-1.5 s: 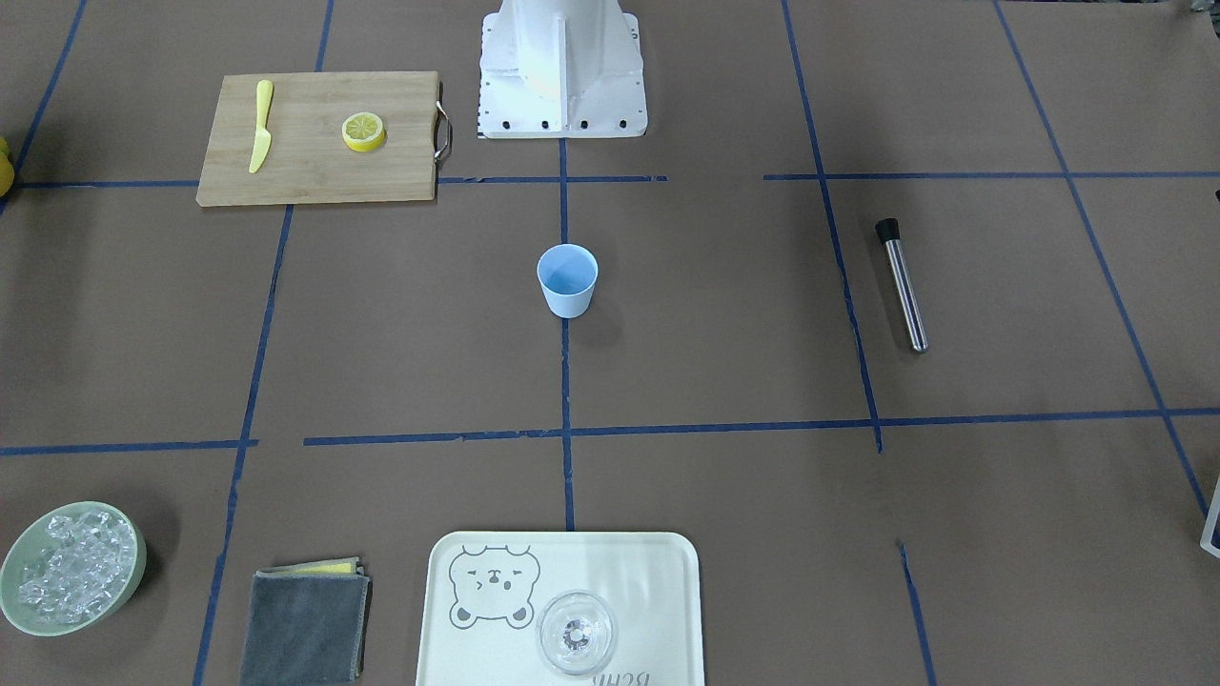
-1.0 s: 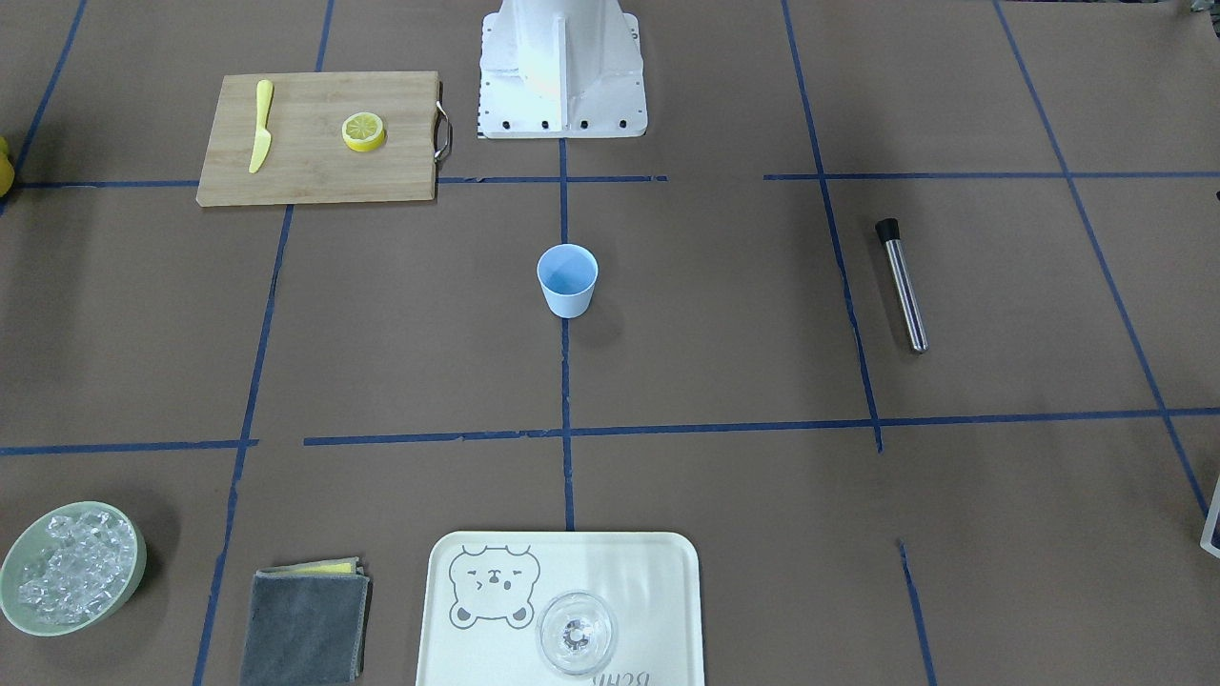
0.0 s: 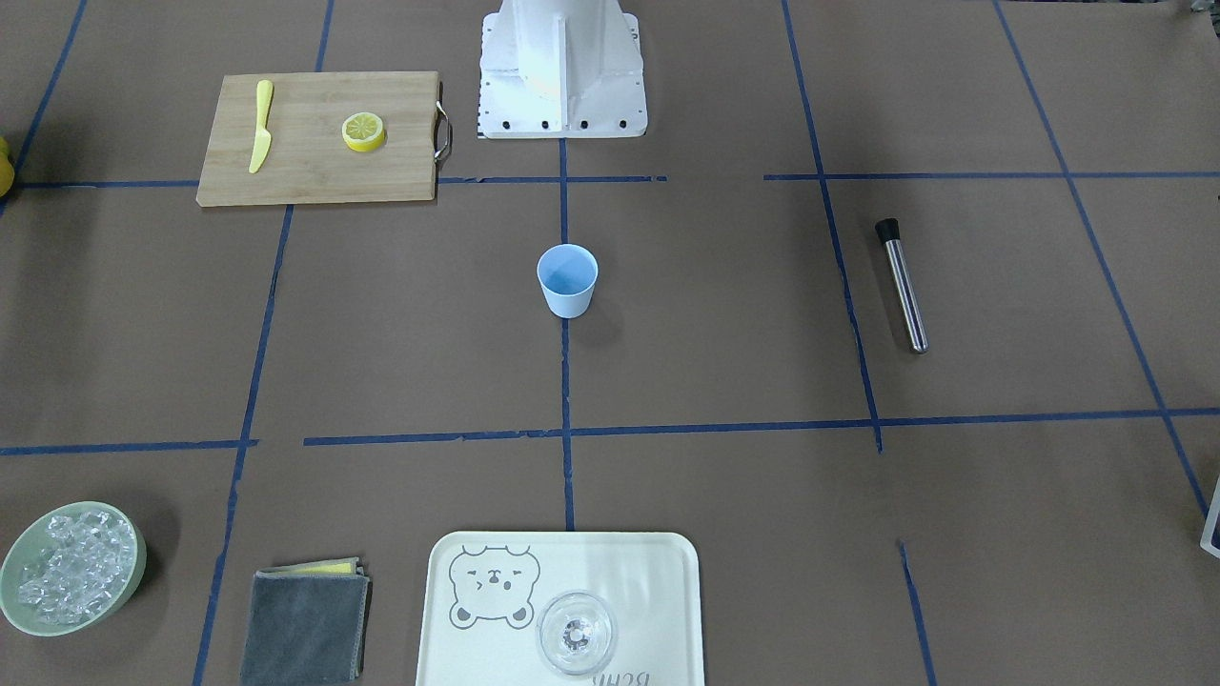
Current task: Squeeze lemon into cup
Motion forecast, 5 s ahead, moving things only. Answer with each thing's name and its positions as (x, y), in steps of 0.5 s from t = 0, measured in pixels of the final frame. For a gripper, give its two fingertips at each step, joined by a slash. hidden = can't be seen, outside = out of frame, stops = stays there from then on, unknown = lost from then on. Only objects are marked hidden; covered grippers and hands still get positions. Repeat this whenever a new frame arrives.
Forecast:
robot's right gripper: outside (51, 231)/outside (224, 197)/(156, 214) (339, 157)/(277, 167) (369, 130)/(311, 135) (380, 120)/(323, 126) (385, 124)/(329, 130) (390, 131)/(333, 136) (388, 136)/(338, 139) stops

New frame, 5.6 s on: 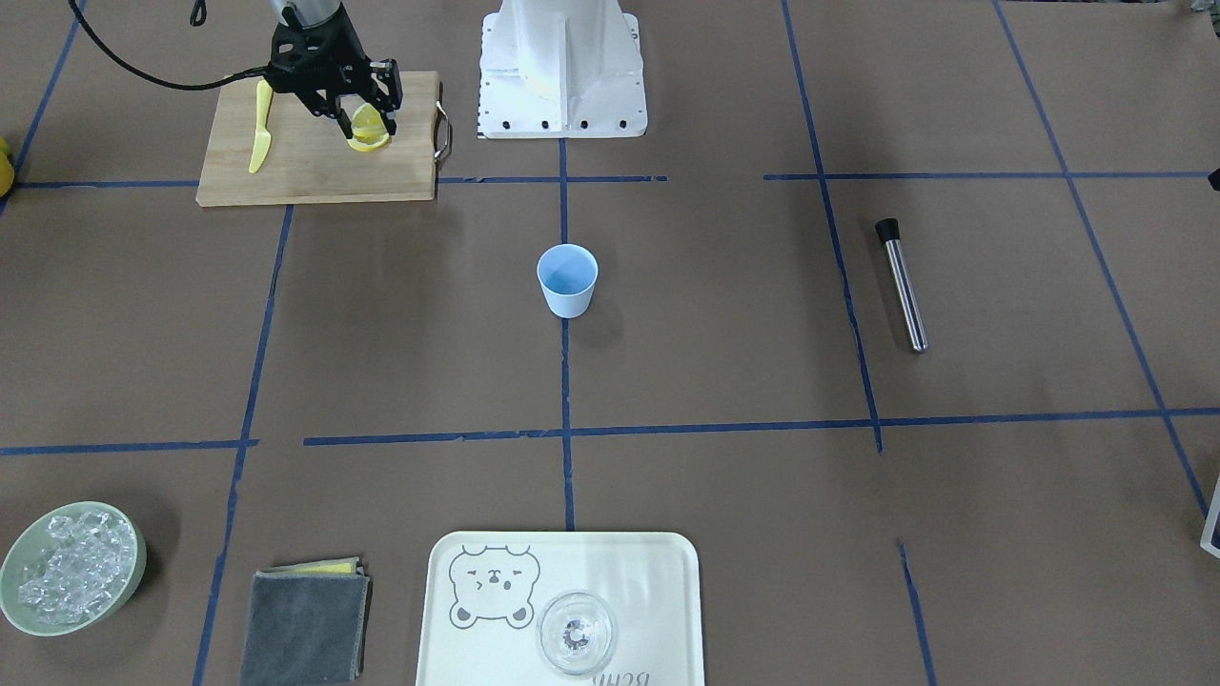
yellow lemon slice: (366, 122) (417, 143) (463, 169) (497, 202) (532, 235) (559, 263) (562, 273) (565, 283) stops
robot's left gripper: outside/(1213, 188) outside/(1212, 186) outside/(1212, 186) outside/(1212, 186) outside/(1212, 186) outside/(1212, 185) outside/(1213, 185) outside/(1189, 199) (1077, 266)/(1018, 245) (953, 292)/(897, 283) (937, 307)/(888, 305)
robot's right gripper: (391, 134)/(353, 137) (436, 150)/(396, 152) (493, 189)/(452, 188) (561, 244)/(517, 241) (583, 276)/(539, 270) (584, 275)/(537, 269) (590, 265)/(541, 259) (540, 238)/(471, 233) (366, 251)/(291, 253) (280, 270)/(198, 276) (264, 272)/(182, 277)

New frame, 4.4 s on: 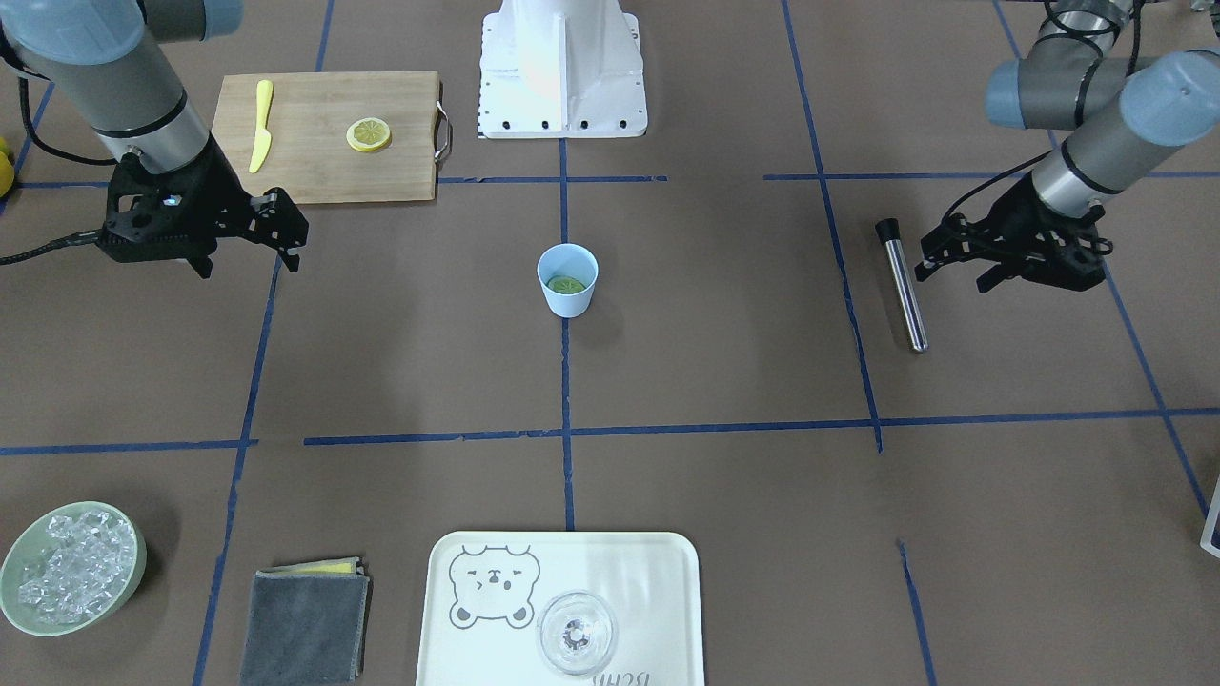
steel muddler with black tip: (902, 284) (902, 284) (902, 284) (902, 284) (898, 284) (865, 273) (779, 252) (648, 231) (613, 226) (587, 230) (579, 251)
robot's left gripper: (976, 289)/(919, 277) (939, 302)/(888, 299) (930, 311)/(886, 312) (924, 314)/(888, 315) (911, 315)/(890, 316) (890, 297)/(871, 296) (783, 281)/(760, 278) (656, 250)/(631, 244) (612, 230)/(586, 220) (594, 239)/(569, 230) (590, 265)/(566, 257)
robot's right gripper: (293, 267)/(212, 273) (266, 272)/(184, 276) (261, 273)/(179, 277) (260, 270)/(179, 274) (257, 270)/(175, 274) (256, 266)/(175, 271) (244, 268)/(162, 273) (221, 274)/(138, 276) (188, 276)/(105, 274) stops

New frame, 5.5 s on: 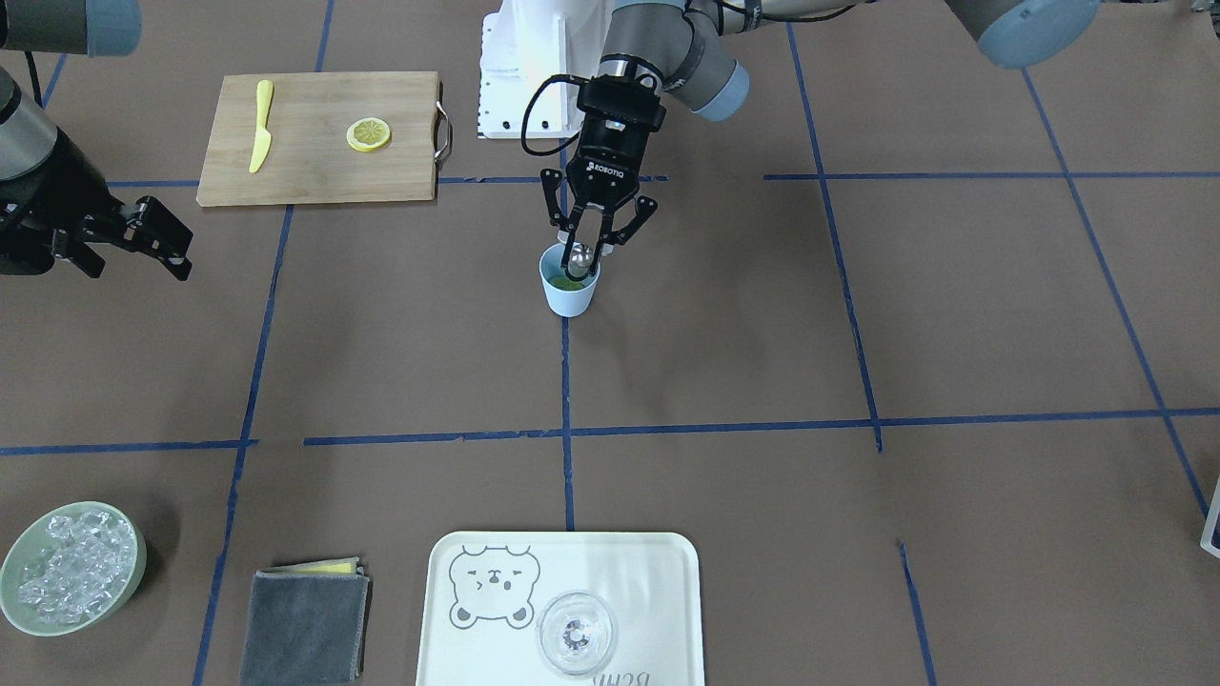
steel muddler with black tip: (578, 263) (567, 232) (556, 201) (571, 186) (700, 241) (829, 279) (946, 258) (951, 269) (956, 280) (961, 292) (955, 294)
robot's left gripper: (587, 274)/(564, 268) (583, 278)/(561, 272) (572, 254)/(549, 246) (561, 185)/(535, 170) (650, 252)/(627, 240) (844, 306)/(821, 298) (954, 293)/(935, 290) (969, 301)/(951, 301) (970, 316)/(952, 316) (970, 322)/(951, 323) (963, 324)/(944, 324)
robot's right gripper: (184, 274)/(102, 271) (183, 274)/(102, 271) (179, 273)/(97, 271) (168, 273)/(85, 269) (165, 272)/(83, 268) (163, 270)/(80, 266) (132, 271)/(50, 267) (108, 269)/(26, 266) stops

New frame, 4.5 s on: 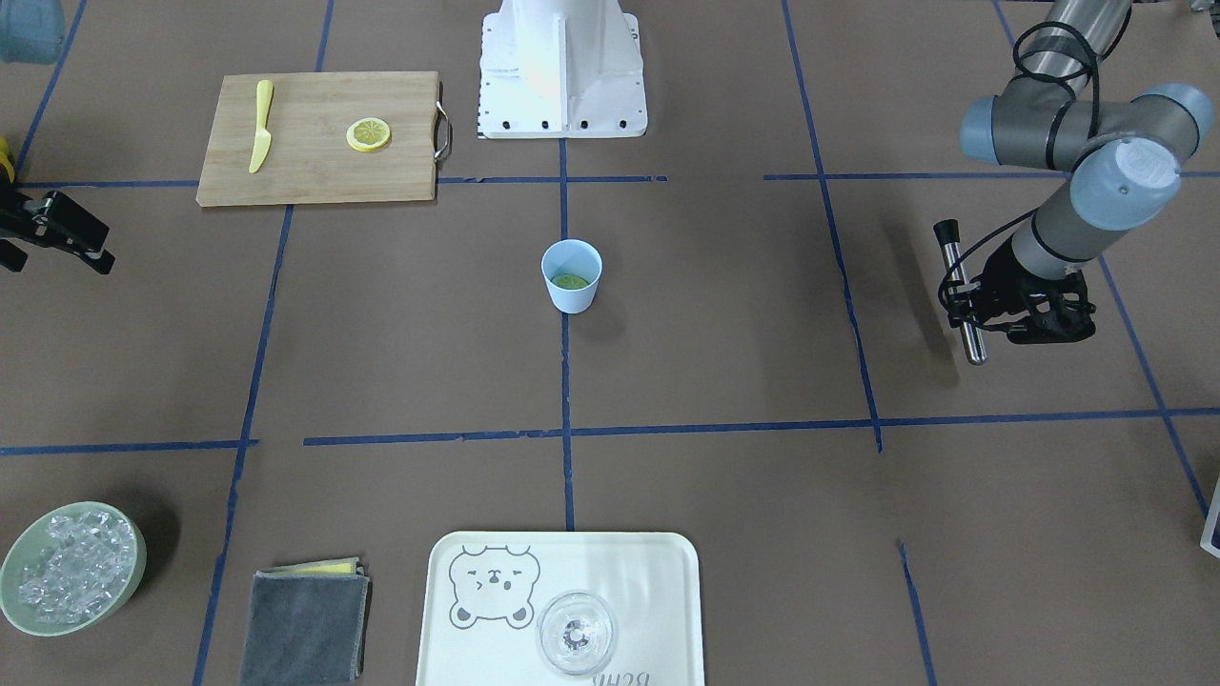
robot's left gripper: (970, 322)/(951, 323) (963, 324)/(944, 324) (962, 323)/(942, 323) (969, 322)/(935, 323) (990, 304)/(950, 302) (1185, 260)/(1109, 246) outside outside outside outside outside
robot's right gripper: (106, 267)/(25, 264) (106, 265)/(25, 263) (106, 263)/(25, 262) (107, 262)/(25, 261) (30, 282)/outside outside outside outside outside outside outside

